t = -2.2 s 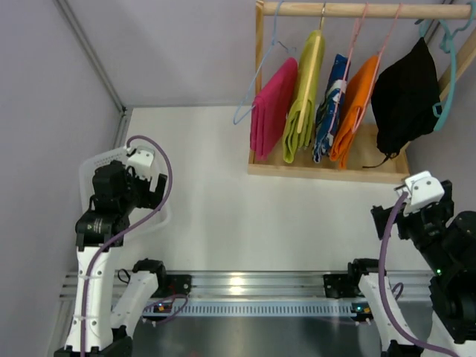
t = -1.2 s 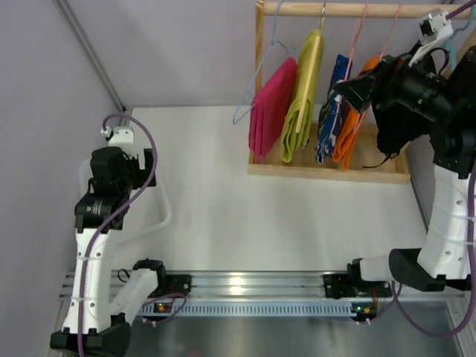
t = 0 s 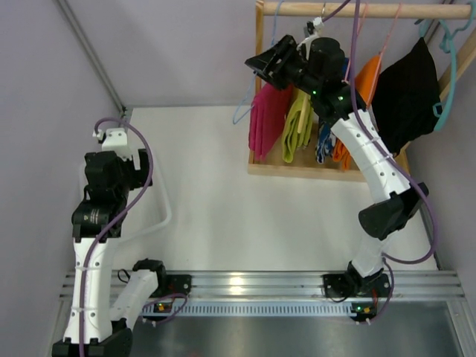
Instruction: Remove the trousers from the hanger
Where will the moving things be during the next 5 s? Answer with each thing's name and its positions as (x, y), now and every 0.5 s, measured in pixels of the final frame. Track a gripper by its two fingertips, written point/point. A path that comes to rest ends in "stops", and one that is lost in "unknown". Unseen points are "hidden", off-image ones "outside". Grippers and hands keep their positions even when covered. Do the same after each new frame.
pink trousers: (271, 109) (271, 108) (267, 100) (271, 99) (272, 124) (272, 132) (273, 134) (275, 132) (277, 131) (277, 131) (272, 126)
light blue wire hanger: (265, 70) (264, 70) (259, 69) (266, 76) (272, 102) (278, 113) (279, 116) (282, 115) stops
robot's left gripper: (110, 170)/(143, 169) (124, 166)/(156, 165) (132, 164)/(163, 164) (141, 153)/(170, 157) (186, 151)/(207, 169) (241, 150)/(258, 174) (254, 145)/(272, 165) (259, 136)/(278, 155) (259, 133)/(283, 157) (265, 140)/(284, 159) (256, 134)/(272, 149)
robot's right gripper: (247, 61)/(254, 70) (247, 61)/(247, 61) (242, 58)/(242, 58) (251, 59)/(251, 59) (252, 97)/(252, 97) (262, 106)/(262, 106) (261, 110)/(261, 110) (262, 111)/(262, 111) (265, 111)/(265, 111) stops

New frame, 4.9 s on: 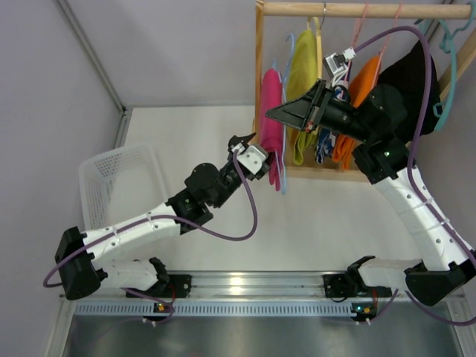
pink trousers: (272, 125) (271, 130) (272, 129) (273, 129) (271, 139) (263, 137) (245, 128) (217, 93) (139, 105) (63, 180) (81, 199)
light blue wire hanger: (284, 114) (285, 115) (286, 114) (286, 114) (284, 122) (285, 122) (285, 125) (285, 128) (286, 129) (288, 131) (293, 133)
robot's left gripper: (255, 134)/(272, 149) (252, 137)/(268, 154) (250, 134)/(269, 157) (251, 134)/(268, 154) (260, 137)/(270, 147) (255, 128)/(259, 132) (239, 99)/(243, 102) (197, 47)/(203, 49) (112, 70)/(118, 70) (32, 156)/(37, 152) (62, 180)/(67, 178)
robot's right gripper: (266, 113)/(266, 113) (268, 112)/(268, 112) (269, 111)/(269, 111) (269, 110)/(269, 110) (266, 116)/(266, 116) (270, 123)/(270, 123) (274, 127)/(274, 127) (274, 131)/(274, 131) (275, 135)/(275, 135) (278, 136)/(278, 136) (285, 141)/(285, 141)

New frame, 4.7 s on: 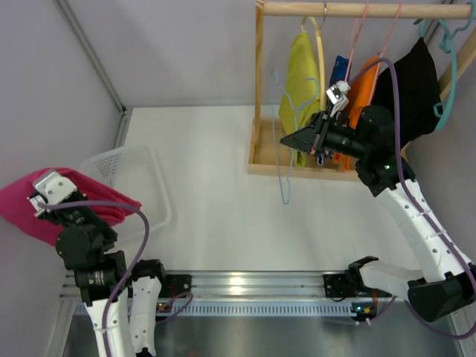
pink trousers: (63, 204) (97, 195) (124, 187) stops
light blue wire hanger: (292, 133) (294, 134) (297, 134) (299, 134) (298, 120) (296, 99) (295, 89) (296, 92) (295, 94) (286, 91) (267, 78)
pale yellow hanger: (318, 75) (319, 75) (319, 75) (320, 74) (320, 74) (320, 74) (319, 74) (317, 74) (316, 75) (312, 75) (307, 73)
robot's left gripper: (36, 180)/(41, 177) (88, 170)/(92, 169) (118, 154)/(122, 154) (115, 153)/(135, 150) (116, 120)/(146, 123) (138, 121)/(165, 130) (232, 112)/(251, 132) (281, 134)/(297, 151) (279, 134)/(281, 135) (270, 127)/(270, 127) (262, 119)/(262, 119)
robot's right gripper: (282, 139)/(282, 139) (286, 144)/(286, 144) (287, 144)/(287, 144) (290, 143)/(290, 143) (288, 131)/(288, 131) (285, 93)/(285, 94) (283, 97)/(283, 97) (284, 100)/(284, 100) (275, 110)/(275, 110) (271, 109)/(286, 112) (287, 103)/(307, 104)

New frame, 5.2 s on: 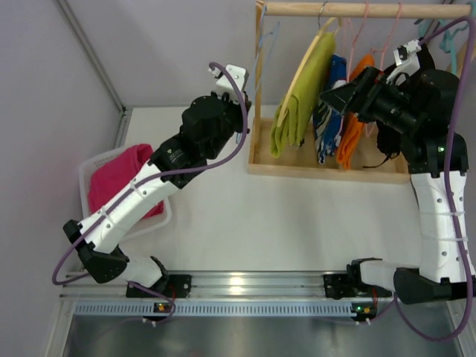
light blue wire hanger: (257, 68) (268, 57) (266, 61) (268, 65) (274, 65) (272, 65) (268, 65) (266, 65) stops
yellow-green trousers: (302, 97) (303, 97) (304, 97) (303, 97) (303, 97) (303, 96) (303, 90) (300, 95) (302, 93) (304, 86) (302, 101)
pale yellow hanger: (306, 71) (306, 71) (308, 72) (310, 74) (311, 75) (311, 74) (307, 71) (304, 70) (305, 68) (304, 65) (308, 83)
robot's left gripper: (249, 103)/(249, 103) (260, 85)/(260, 85) (258, 87)/(260, 87) (237, 85)/(260, 90) (196, 99)/(222, 105) (159, 110)/(185, 109) (150, 117)/(175, 115) (152, 119)/(177, 116) (153, 119)/(178, 116) (156, 119)/(180, 117) (162, 120)/(188, 120)
robot's right gripper: (321, 95)/(339, 101) (324, 102)/(341, 106) (324, 105)/(341, 109) (325, 104)/(343, 108) (324, 92)/(338, 101) (312, 71)/(322, 83) (296, 64)/(303, 75) (288, 47)/(294, 56) (285, 57)/(285, 57) (284, 46)/(284, 47) (287, 69)/(287, 69)

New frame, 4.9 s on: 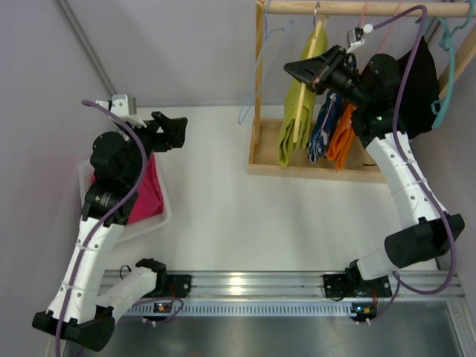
yellow-green trousers: (301, 98) (309, 124) (314, 141) (318, 147) (316, 147) (314, 145) (306, 151) (295, 159) (291, 155) (287, 141) (294, 139)
pale yellow hanger: (306, 80) (318, 105) (326, 122) (329, 129) (329, 130) (328, 130) (323, 136) (315, 151) (312, 155) (310, 154) (308, 159)
robot's left gripper: (160, 120)/(186, 119) (192, 138)/(215, 149) (245, 160)/(264, 184) (284, 169)/(302, 195) (293, 159)/(312, 182) (299, 158)/(311, 172) (296, 157)/(297, 158) (287, 151)/(288, 152) (287, 134)/(288, 135) (294, 119)/(295, 120) (300, 116)/(301, 117)
robot's right gripper: (286, 65)/(286, 65) (296, 94)/(296, 94) (302, 112)/(302, 112) (306, 117)/(306, 118) (307, 117)/(307, 117) (307, 116)/(307, 116) (303, 127)/(303, 127) (295, 145)/(295, 146) (296, 158)/(296, 158) (297, 160)/(297, 160) (298, 172)/(298, 173)

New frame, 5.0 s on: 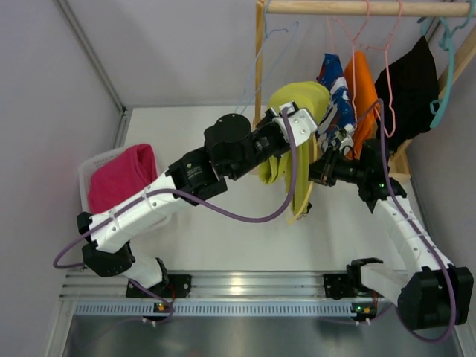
yellow-green trousers: (295, 139) (281, 90) (171, 146) (127, 170) (100, 219) (90, 215) (111, 201) (123, 200) stops
pale yellow hanger: (308, 159) (309, 184) (311, 176) (310, 174) (309, 169) (307, 162) (307, 152) (305, 144) (307, 139) (308, 130) (307, 124)
robot's left gripper: (300, 115)/(301, 117) (231, 22)/(233, 24) (152, 64)/(154, 65) (74, 116)/(76, 115) (25, 178)/(26, 177) (38, 173)/(39, 173) (75, 148)/(76, 147) (107, 152)/(111, 152) (102, 149)/(132, 149) (106, 119)/(142, 124) (171, 109)/(197, 127)
robot's right gripper: (298, 173)/(298, 173) (302, 191)/(303, 191) (304, 186)/(304, 187) (303, 182)/(303, 182) (301, 175)/(302, 175) (300, 169)/(300, 169) (300, 158)/(300, 159) (297, 156)/(298, 156) (300, 155)/(300, 155) (298, 147)/(299, 148) (297, 134)/(297, 134)

